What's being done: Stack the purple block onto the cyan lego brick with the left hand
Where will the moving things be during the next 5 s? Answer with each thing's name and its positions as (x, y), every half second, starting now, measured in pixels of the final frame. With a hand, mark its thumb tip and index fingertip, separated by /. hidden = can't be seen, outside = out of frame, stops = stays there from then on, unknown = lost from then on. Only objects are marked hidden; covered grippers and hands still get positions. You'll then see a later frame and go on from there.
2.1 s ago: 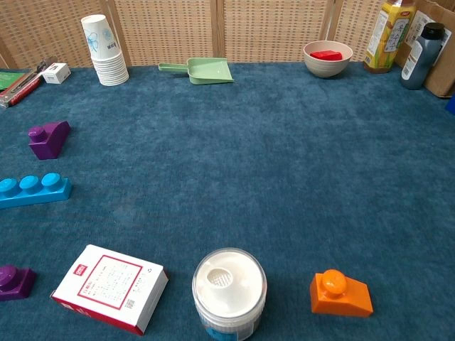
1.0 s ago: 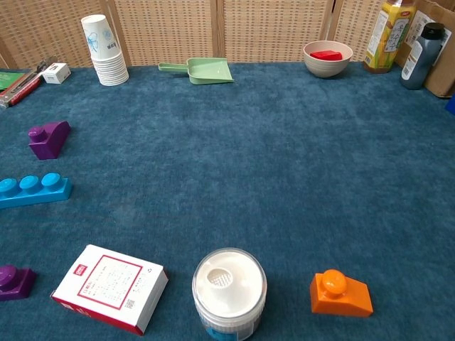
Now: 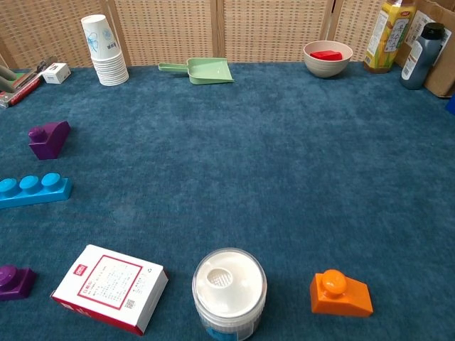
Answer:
purple sloped block: (50, 139) (50, 139) (50, 139) (53, 139) (65, 135) (63, 132) (50, 126) (34, 124) hidden (0, 158) (0, 161)
left robot hand: (0, 131)/(15, 91) (0, 136)/(45, 100) (20, 143)/(69, 110) (37, 144)/(84, 115) (57, 140)/(84, 121) (59, 140)/(72, 125) (46, 136)/(58, 120) (31, 136)/(43, 119) outside outside (0, 168)/(0, 151)

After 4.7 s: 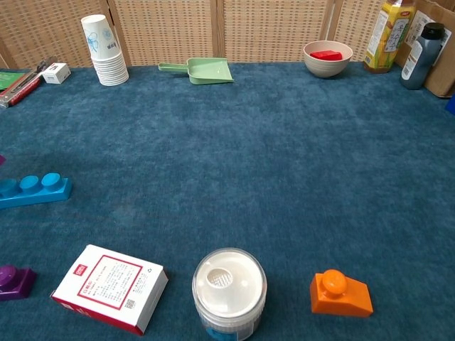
purple sloped block: (0, 158) (0, 163) (4, 166) (9, 167) (12, 165) (15, 167) (15, 168) (15, 168) (16, 170) stops
left robot hand: outside (0, 168)/(0, 151) (1, 173)/(4, 152) (4, 177)/(10, 153) (9, 177)/(14, 152) (14, 181)/(21, 156) (14, 181)/(22, 157) (14, 182)/(22, 158) (15, 184)/(23, 159) stops

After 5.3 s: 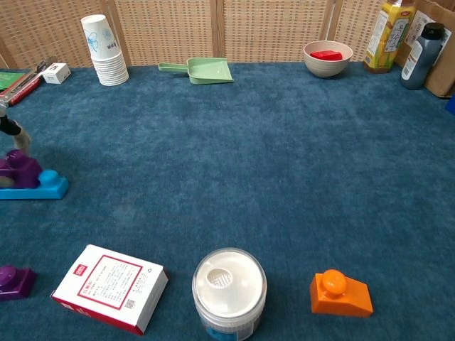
left robot hand: (14, 183)/(26, 154) (10, 173)/(34, 135) (6, 119)/(18, 90) outside (3, 102)/(11, 71) (18, 85)/(37, 93) (35, 102)/(53, 109) (41, 113)/(59, 118) (45, 119)/(62, 121) (47, 119)/(65, 119) (38, 110)/(59, 111)

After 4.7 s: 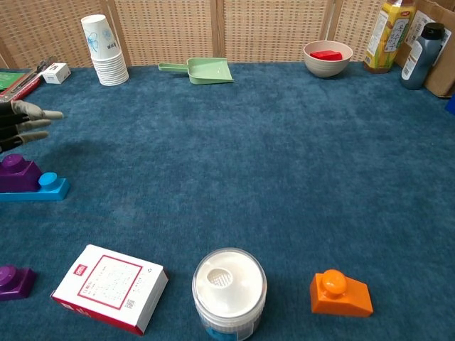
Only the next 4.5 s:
left robot hand: (44, 114)/(63, 115) (34, 107)/(57, 108) (29, 107)/(53, 108) (32, 117)/(55, 118) (38, 126)/(59, 126) (41, 130)/(62, 130) (36, 117)/(58, 117) (13, 79)/(27, 80) outside outside

